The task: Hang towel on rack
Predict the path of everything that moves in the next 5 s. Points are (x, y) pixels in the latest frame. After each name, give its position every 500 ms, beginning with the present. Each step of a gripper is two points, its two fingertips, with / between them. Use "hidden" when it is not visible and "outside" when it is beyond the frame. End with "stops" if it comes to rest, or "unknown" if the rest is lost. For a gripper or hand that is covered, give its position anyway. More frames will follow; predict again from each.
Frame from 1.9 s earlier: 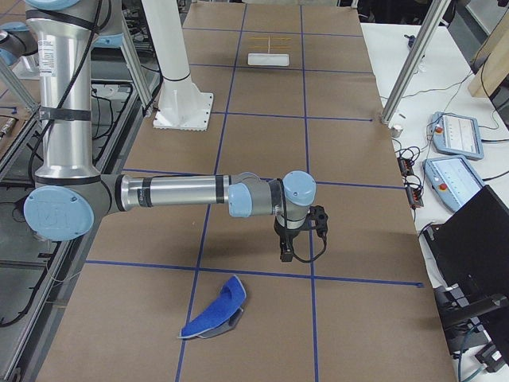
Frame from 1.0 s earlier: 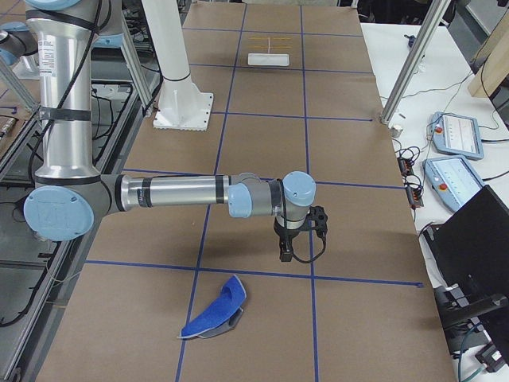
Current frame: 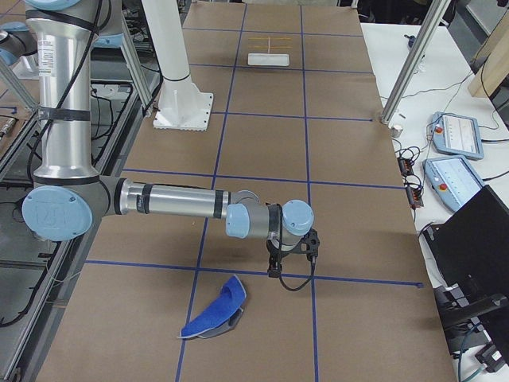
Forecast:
blue and grey towel: (217, 312) (217, 312) (217, 312) (217, 312) (217, 312) (217, 312) (218, 311) (220, 308) (221, 306) (239, 269) (254, 221)
robot's right gripper: (272, 245)/(271, 271) (267, 255)/(265, 281) (256, 265)/(254, 292) (251, 275)/(248, 302) (248, 277)/(242, 303) (240, 280)/(234, 306) (238, 285)/(234, 302) (238, 287)/(235, 299) (241, 285)/(239, 291) (254, 257)/(254, 258) (279, 193)/(279, 194)

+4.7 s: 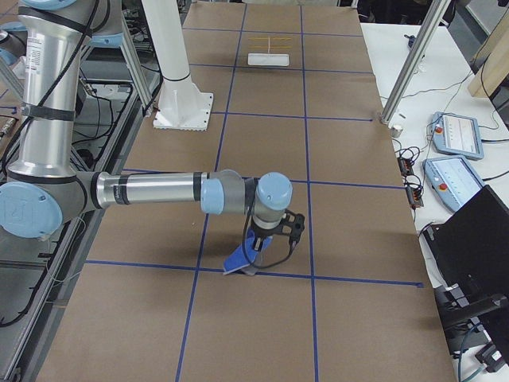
blue and grey towel: (246, 255) (258, 206) (269, 156) (281, 107) (284, 96) (286, 85) (285, 79) (284, 75) (284, 72) (287, 73) (289, 74)
robot's left gripper: outside outside (301, 6)/(305, 7) (297, 28)/(307, 28) (292, 36)/(307, 34) (286, 46)/(303, 44) (278, 50)/(296, 49) (274, 54)/(291, 53) (275, 55)/(289, 54) (280, 57)/(283, 57) (279, 55)/(279, 55)
robot's right gripper: (261, 235)/(261, 236) (289, 174)/(288, 175) (295, 120)/(295, 121) (290, 91)/(289, 92) (288, 77)/(288, 77) (290, 68)/(290, 68) (290, 61)/(290, 61) (289, 56)/(289, 57) stops

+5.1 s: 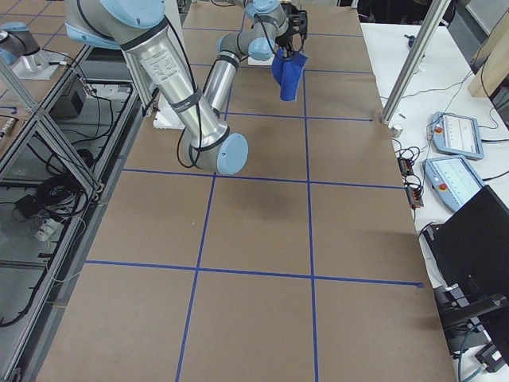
blue and grey towel: (289, 74) (286, 78) (280, 77) (270, 67) hidden hidden hidden (267, 40) (268, 47) stops
robot's left gripper: (279, 55)/(279, 55) (279, 54)/(279, 54) (281, 45)/(281, 45) (276, 37)/(276, 37) (269, 31)/(269, 31) (274, 22)/(274, 22) (270, 19)/(270, 19) (268, 20)/(268, 20) (268, 21)/(268, 20) (269, 19)/(268, 18) (280, 12)/(280, 13)
robot's right gripper: (292, 53)/(292, 55) (294, 48)/(294, 63) (294, 52)/(293, 73) (297, 68)/(297, 88) (300, 81)/(300, 101) (301, 83)/(302, 102) (302, 83)/(302, 103) (302, 88)/(303, 108) (302, 89)/(303, 108) (303, 90)/(303, 109) (302, 112)/(303, 131)

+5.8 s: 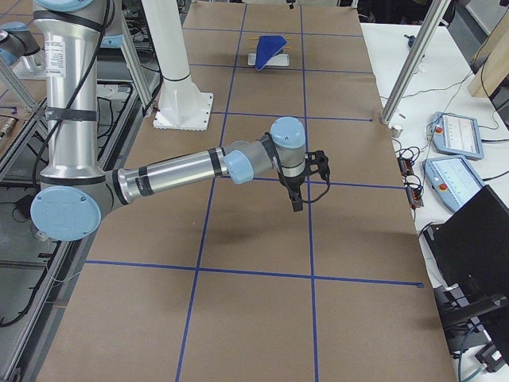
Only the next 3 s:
robot's left gripper: (290, 6)/(289, 11) (289, 4)/(287, 10) (283, 1)/(280, 7) (279, 0)/(276, 7) stops
robot's right gripper: (292, 184)/(297, 207) (280, 217)/(285, 242) (275, 221)/(280, 247) (269, 227)/(273, 253) (273, 223)/(275, 249) (280, 215)/(280, 241) (285, 210)/(285, 235)

